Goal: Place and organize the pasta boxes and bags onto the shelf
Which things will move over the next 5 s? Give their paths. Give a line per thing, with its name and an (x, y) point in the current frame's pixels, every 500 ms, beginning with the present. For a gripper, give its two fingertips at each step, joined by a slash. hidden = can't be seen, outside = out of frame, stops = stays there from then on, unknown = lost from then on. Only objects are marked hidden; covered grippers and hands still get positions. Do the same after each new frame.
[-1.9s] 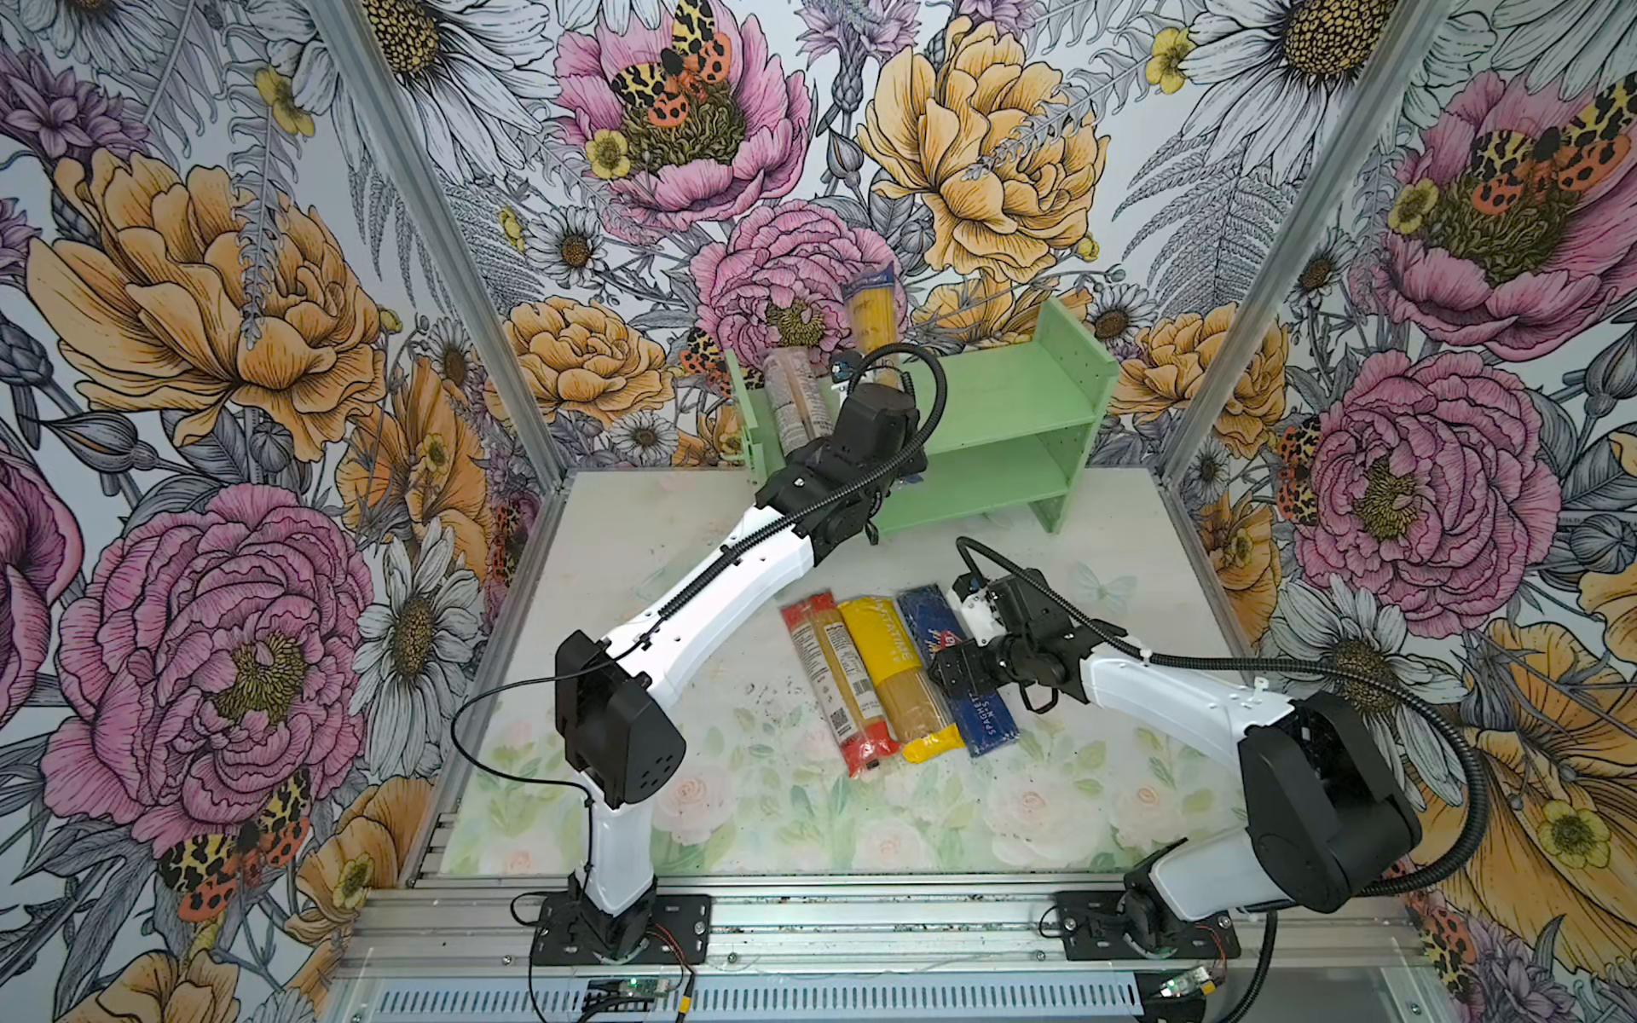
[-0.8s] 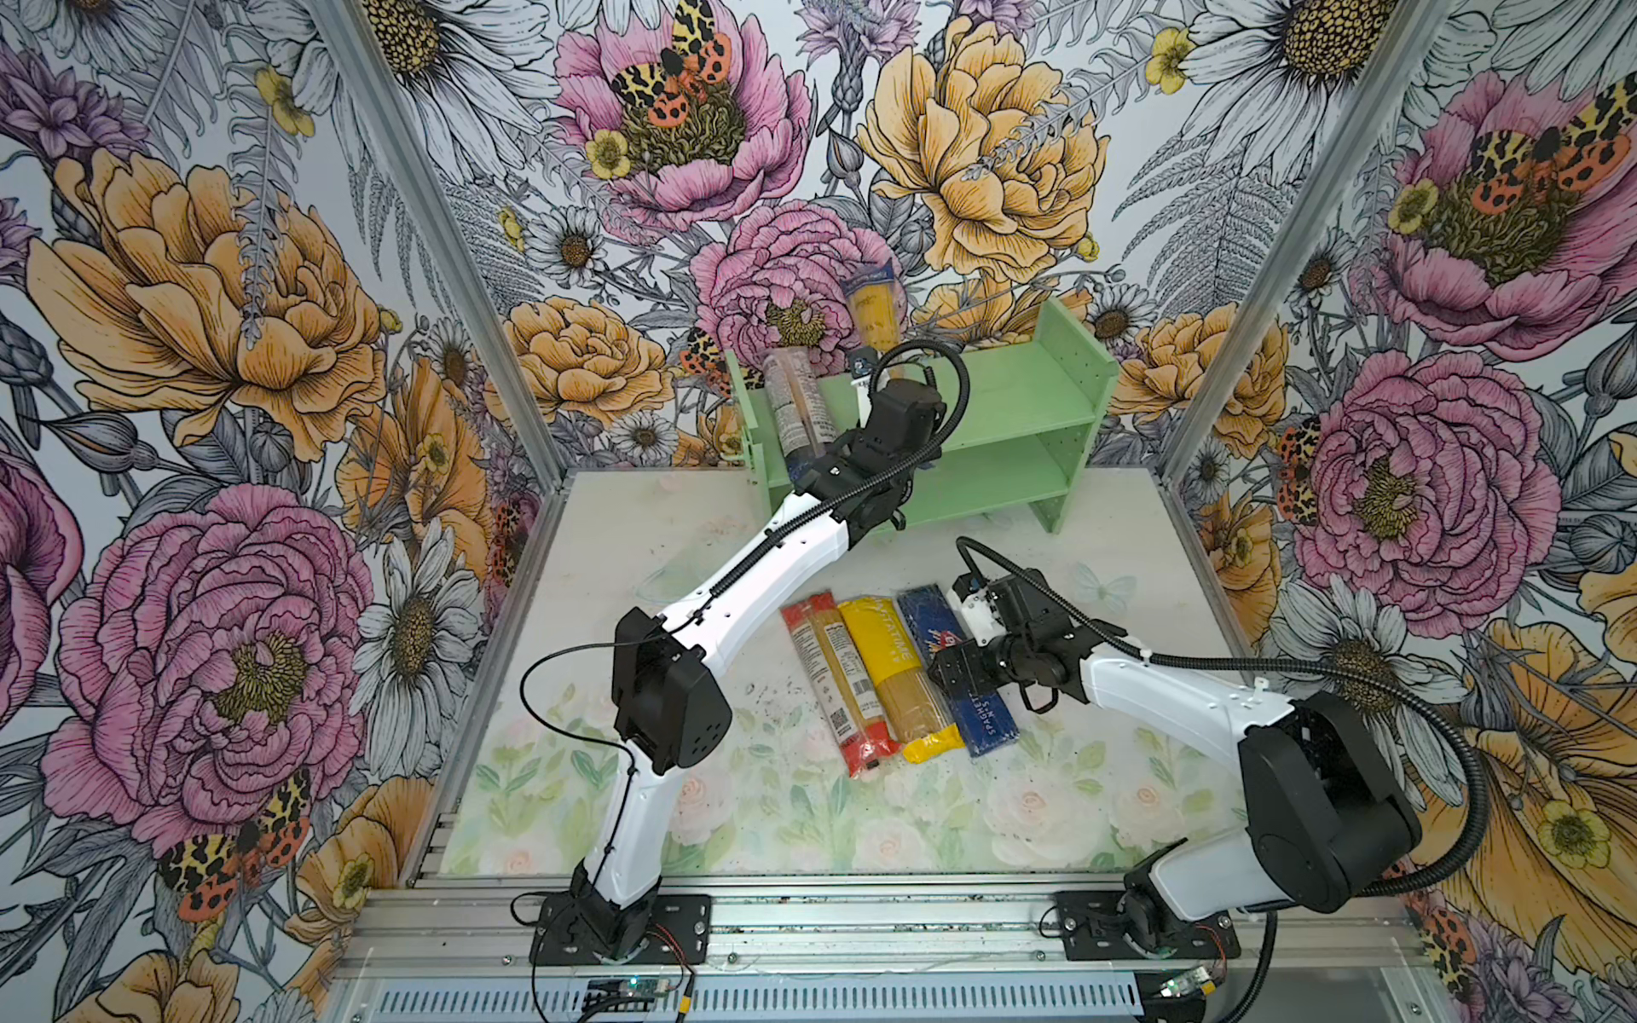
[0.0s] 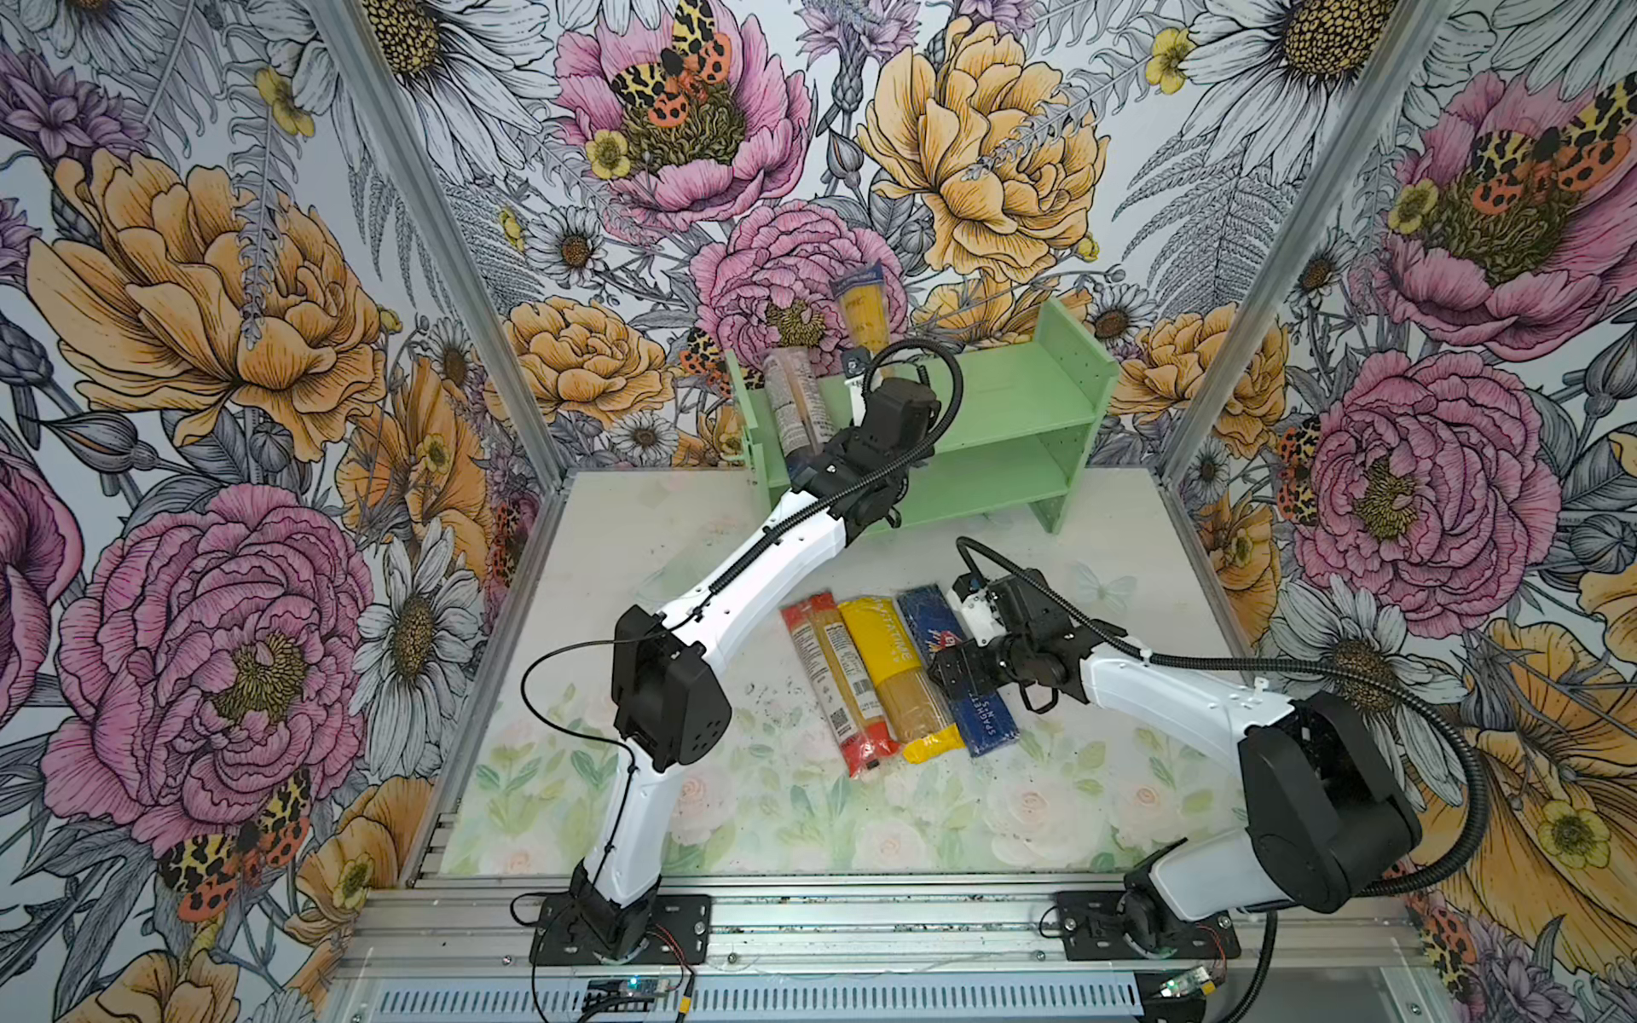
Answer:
clear spaghetti bag with dark blue ends: (885, 371) (885, 376) (887, 374) (888, 375) (888, 403) stops
robot's left gripper: (879, 414)/(901, 407) (879, 418)/(900, 411) (883, 416)/(904, 408) (882, 416)/(903, 408) (871, 404)/(901, 391) (869, 400)/(902, 385) (870, 401)/(911, 384) (878, 390)/(930, 373) (877, 383)/(937, 366) (871, 405)/(944, 387) (830, 429)/(905, 409)

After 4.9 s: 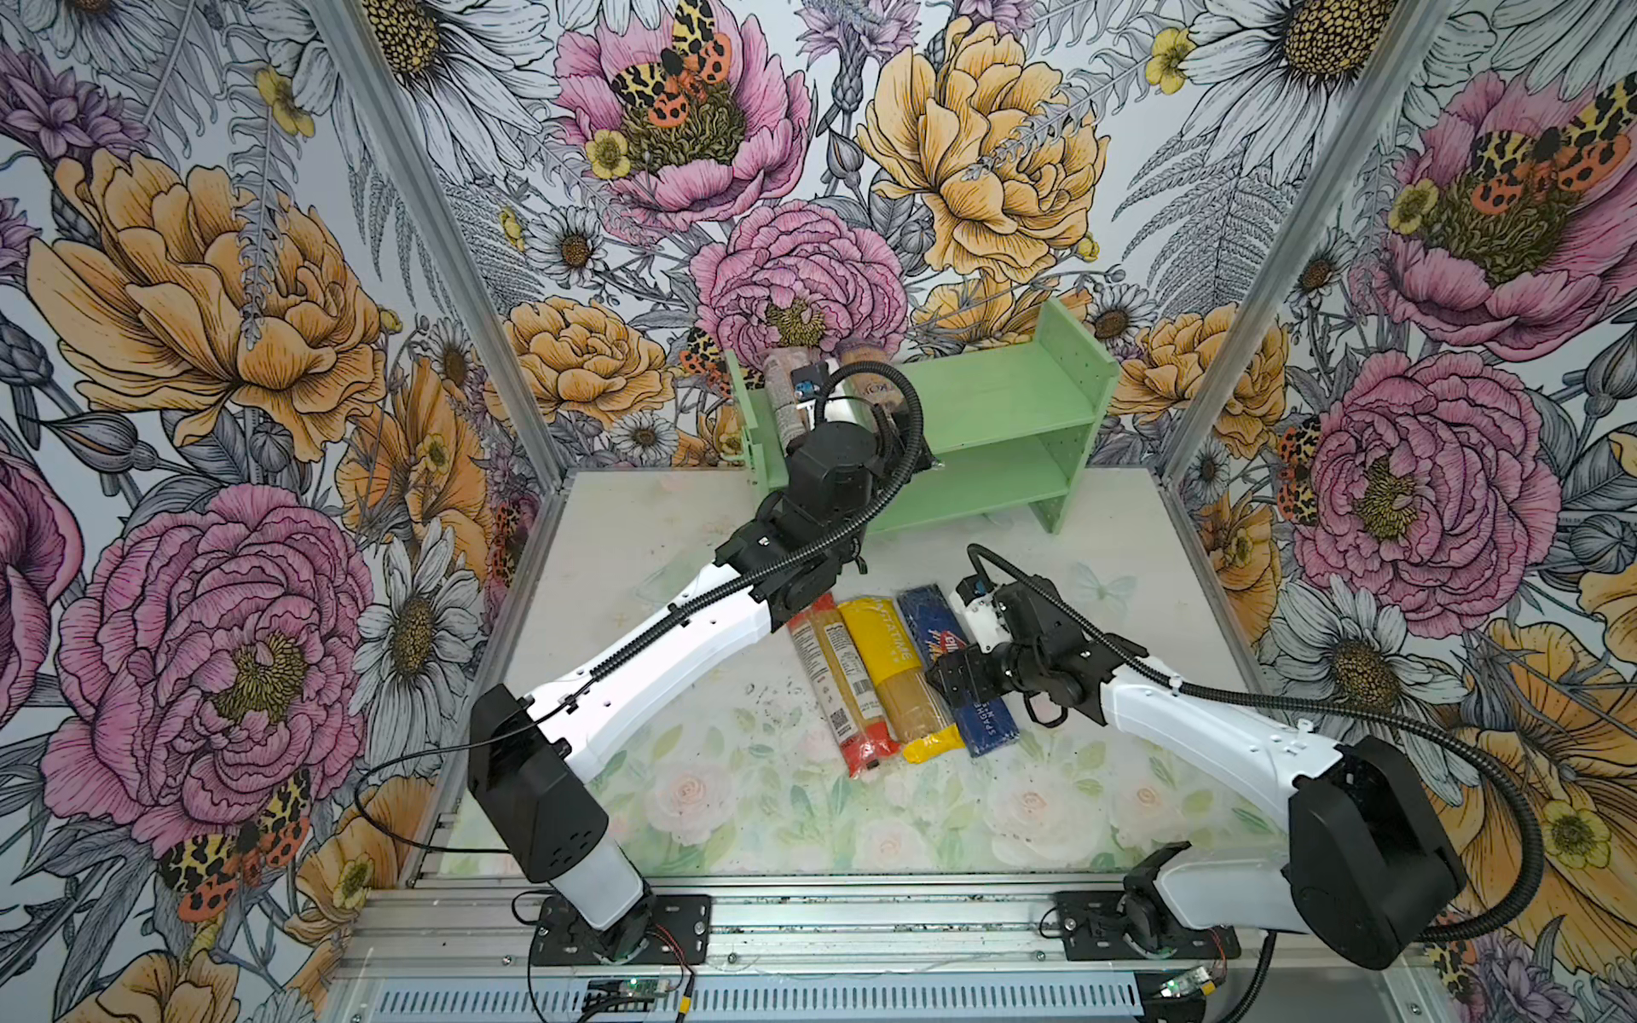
robot's left gripper: (839, 421)/(914, 401) (803, 457)/(878, 438) (772, 496)/(846, 481) (736, 539)/(809, 526) (716, 569)/(788, 554) (698, 595)/(769, 579) (692, 611)/(761, 596) (688, 629)/(756, 614) (688, 637)/(755, 620) (686, 646)/(752, 627) (683, 657)/(748, 637)
robot's right gripper: (928, 678)/(980, 657) (928, 672)/(980, 649) (924, 675)/(976, 651) (916, 679)/(968, 652) (902, 682)/(954, 654) (881, 699)/(932, 665) (862, 710)/(912, 671) (850, 726)/(899, 686) (838, 736)/(885, 694) (832, 743)/(878, 701) (828, 744)/(874, 703)

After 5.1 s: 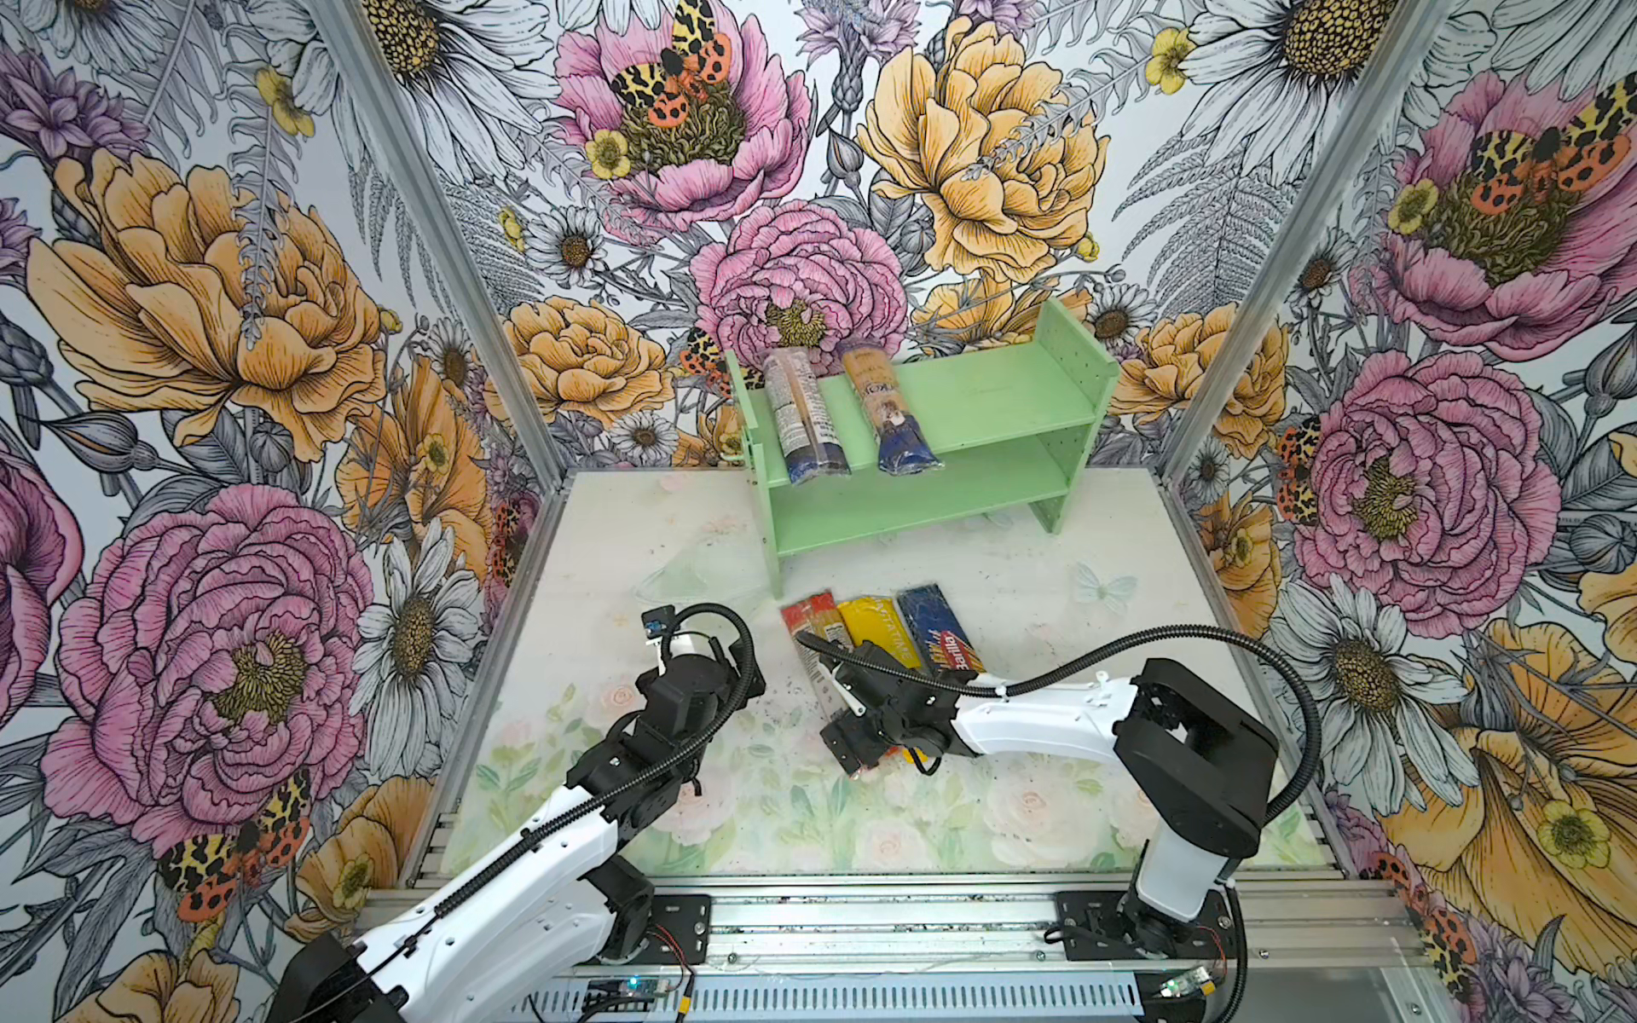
robot's right gripper: (828, 743)/(874, 703) (829, 742)/(876, 704) (835, 737)/(875, 705) (840, 730)/(867, 708) (843, 723)/(861, 709) (845, 720)/(861, 707) (844, 719)/(859, 707) (848, 717)/(861, 706) (858, 717)/(872, 708) (870, 715)/(883, 706) (885, 711)/(899, 702)

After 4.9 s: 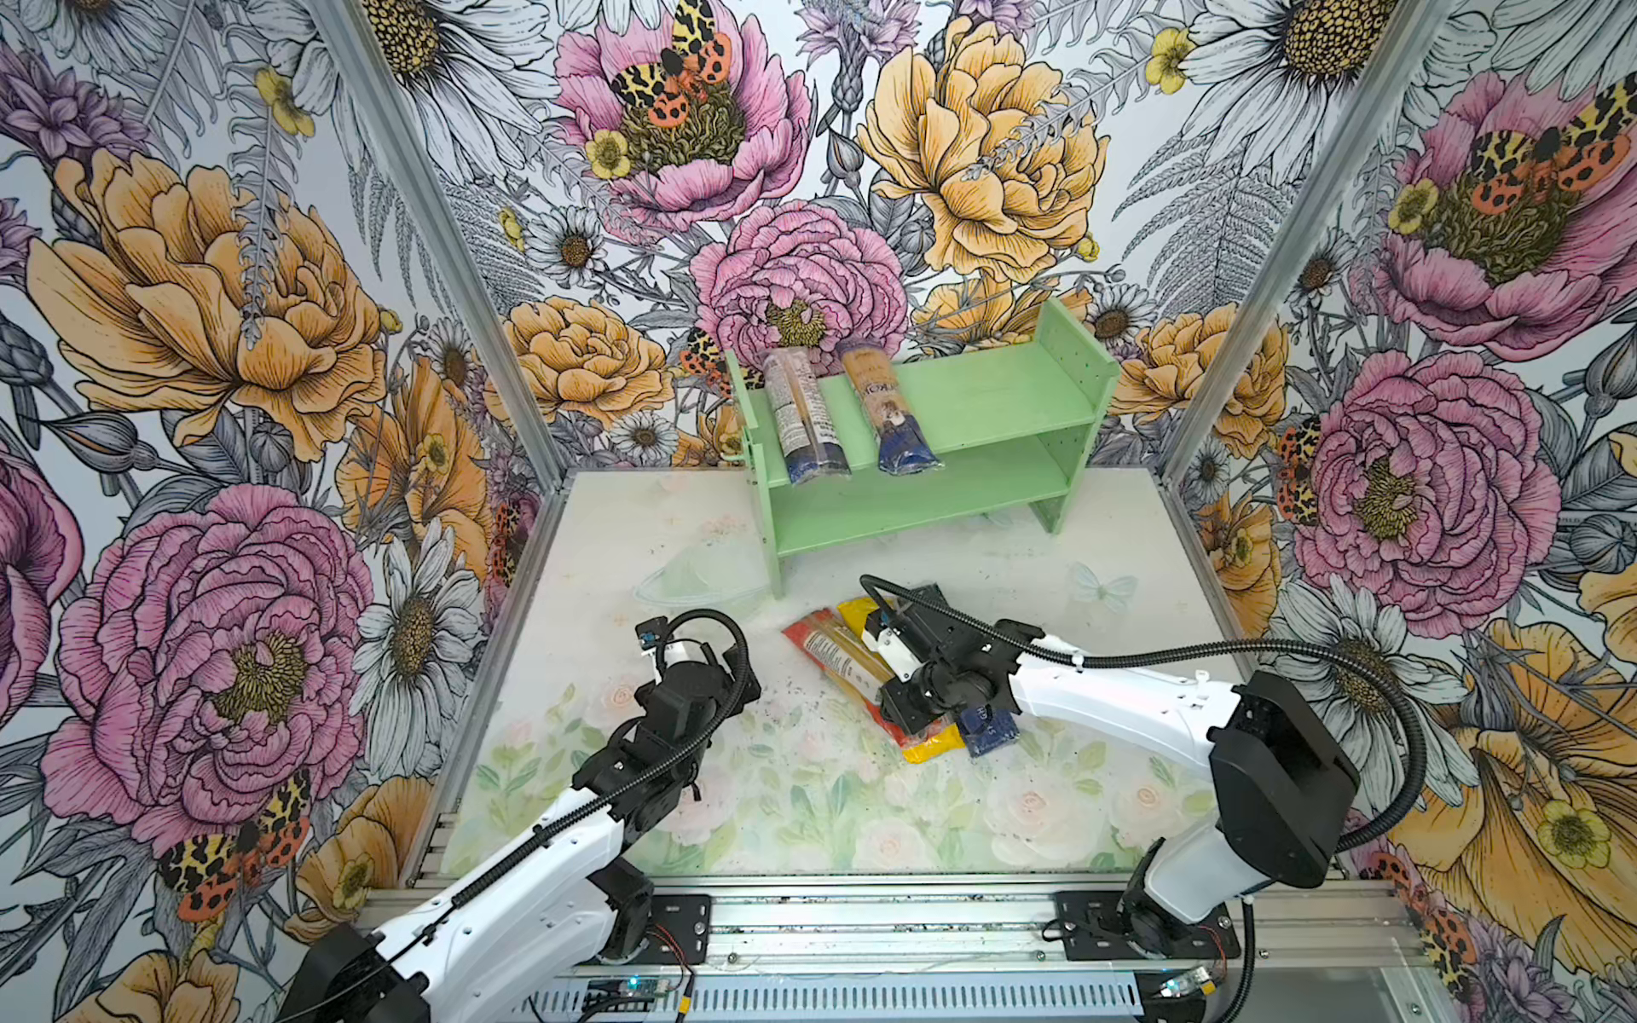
red spaghetti bag: (859, 675) (885, 662) (909, 653) (932, 647) (949, 644) (975, 639) (1007, 629) (1035, 607) (1059, 581) (1072, 558) (1078, 526)
robot's left gripper: (680, 671)/(742, 647) (682, 671)/(744, 647) (685, 672)/(747, 649) (697, 656)/(759, 633) (706, 656)/(767, 635) (714, 652)/(775, 631) (727, 645)/(786, 626) (732, 644)/(791, 625) stops
robot's right gripper: (884, 712)/(897, 703) (907, 698)/(921, 690) (930, 688)/(945, 680) (952, 682)/(968, 675) (969, 683)/(985, 676) (993, 677)/(1009, 671) (1024, 665)/(1042, 659) (1057, 646)/(1075, 640) (1074, 623)/(1093, 617) (1087, 601)/(1107, 595) (1097, 573)/(1117, 567)

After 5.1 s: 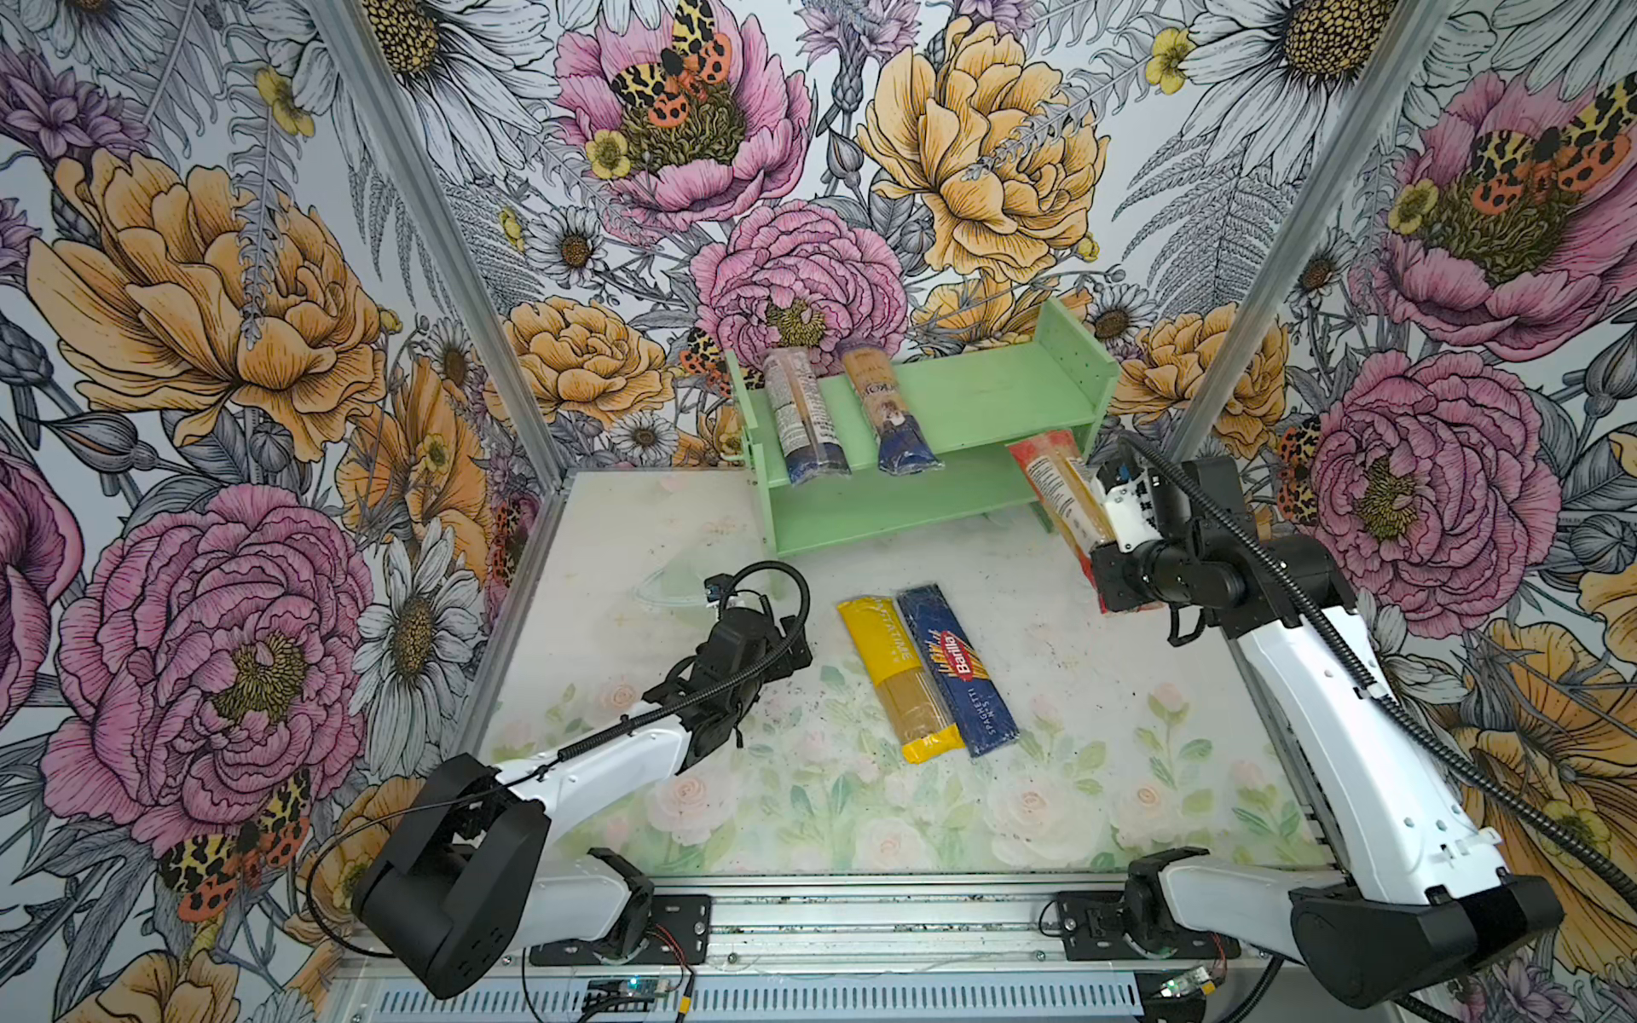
red spaghetti bag: (1079, 519) (1075, 473) (1072, 424) (1063, 400) (1051, 386) (1047, 380) (1039, 384) (1031, 379) (1031, 381) stops
robot's right gripper: (1099, 567)/(1119, 561) (1095, 523)/(1115, 517) (1091, 471)/(1111, 465) (1079, 448)/(1099, 442) (1067, 431)/(1085, 425) (1062, 424)/(1081, 419) (1053, 425)/(1071, 420) (1044, 419)/(1061, 415) (1037, 422)/(1055, 419) stops

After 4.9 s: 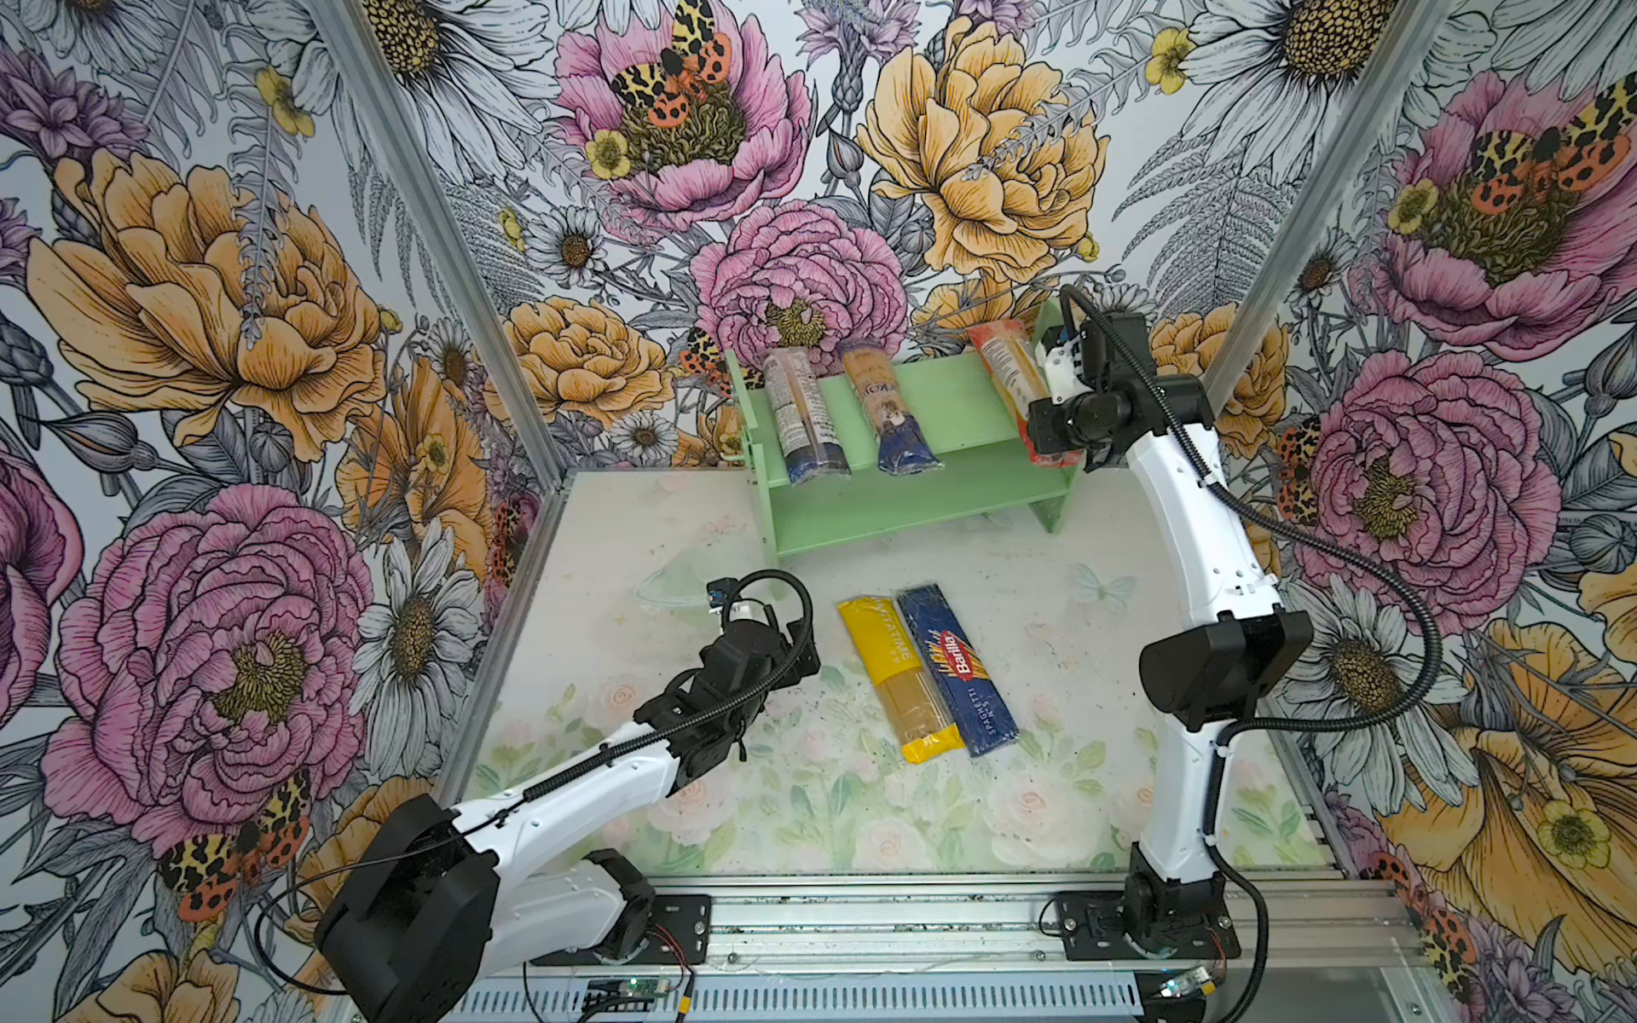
robot's right gripper: (1032, 428)/(1049, 425) (1023, 421)/(1040, 418) (1017, 422)/(1035, 419) (1017, 422)/(1034, 419) (1014, 420)/(1034, 416) (1011, 416)/(1035, 412) (1005, 411)/(1039, 404) (1010, 396)/(1060, 383) (1013, 410)/(1064, 395) (998, 498)/(1045, 477) (987, 568)/(1035, 543)

